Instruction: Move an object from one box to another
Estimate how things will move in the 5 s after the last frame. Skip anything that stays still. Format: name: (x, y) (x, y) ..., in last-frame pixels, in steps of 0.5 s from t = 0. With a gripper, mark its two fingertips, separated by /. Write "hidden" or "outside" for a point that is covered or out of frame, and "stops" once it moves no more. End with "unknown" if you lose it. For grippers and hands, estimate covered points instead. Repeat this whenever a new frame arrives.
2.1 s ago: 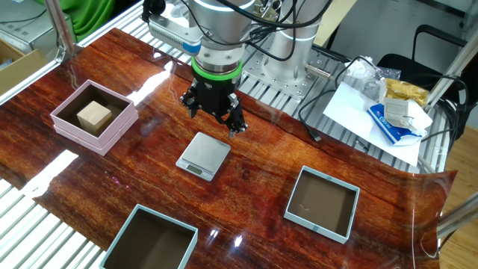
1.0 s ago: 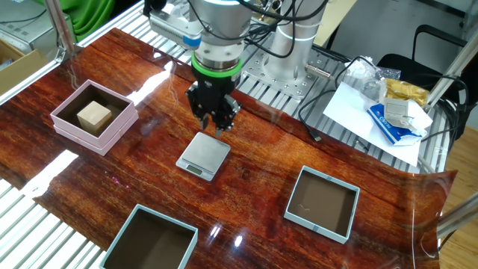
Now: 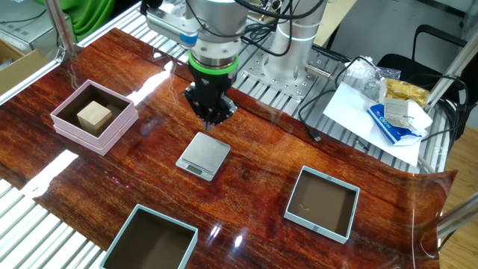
gripper: (207, 128)/(207, 128) (195, 125)/(195, 125) (190, 124)/(190, 124) (178, 124)/(178, 124) (162, 121)/(162, 121) (146, 121)/(146, 121) (130, 121)/(130, 121) stops

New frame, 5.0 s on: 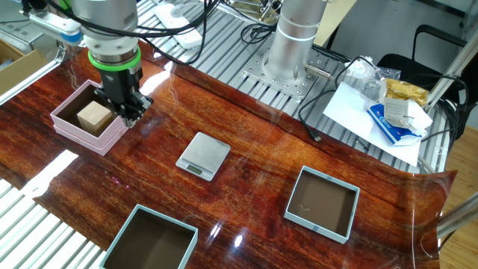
gripper: (130, 125)/(130, 125) (130, 124)/(130, 124) (131, 123)/(131, 123) (131, 123)/(131, 123) (129, 125)/(129, 125) (110, 131)/(110, 131) (99, 130)/(99, 130) (91, 131)/(91, 131) (72, 135)/(72, 135) (63, 135)/(63, 135) (58, 139)/(58, 139)

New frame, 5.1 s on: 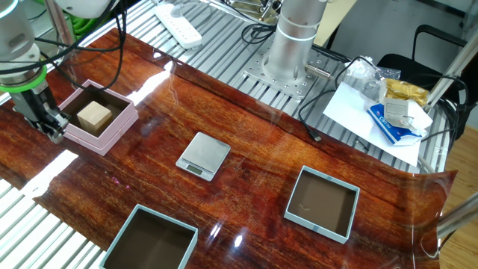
gripper: (58, 140)/(58, 140) (59, 139)/(59, 139) (59, 140)/(59, 140) (56, 141)/(56, 141) (60, 137)/(60, 137) (61, 133)/(55, 130) (64, 127)/(58, 125) (68, 125)/(62, 122) (84, 123)/(77, 120) (98, 124)/(79, 116) (100, 124)/(79, 116)

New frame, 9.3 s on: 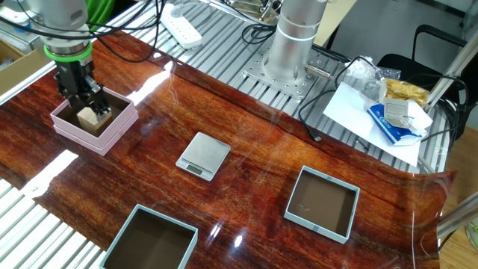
gripper: (101, 120)/(77, 107) (105, 121)/(81, 108) (105, 121)/(79, 110) (105, 119)/(81, 110) (94, 117)/(92, 116) (93, 117)/(93, 117) (93, 117)/(93, 117) (93, 117)/(93, 117) (93, 117)/(93, 117) (93, 119)/(93, 119) (95, 123)/(88, 120)

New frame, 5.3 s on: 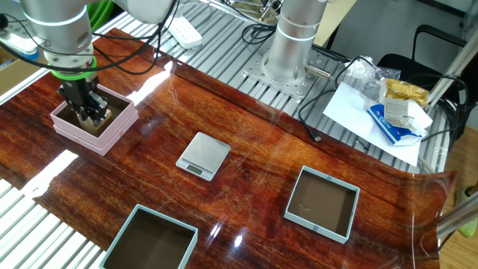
gripper: (96, 123)/(88, 120) (99, 125)/(82, 116) (100, 126)/(80, 114) (102, 128)/(78, 114) (102, 127)/(79, 113) (100, 127)/(80, 116) (98, 127)/(81, 118) (92, 124)/(89, 122) stops

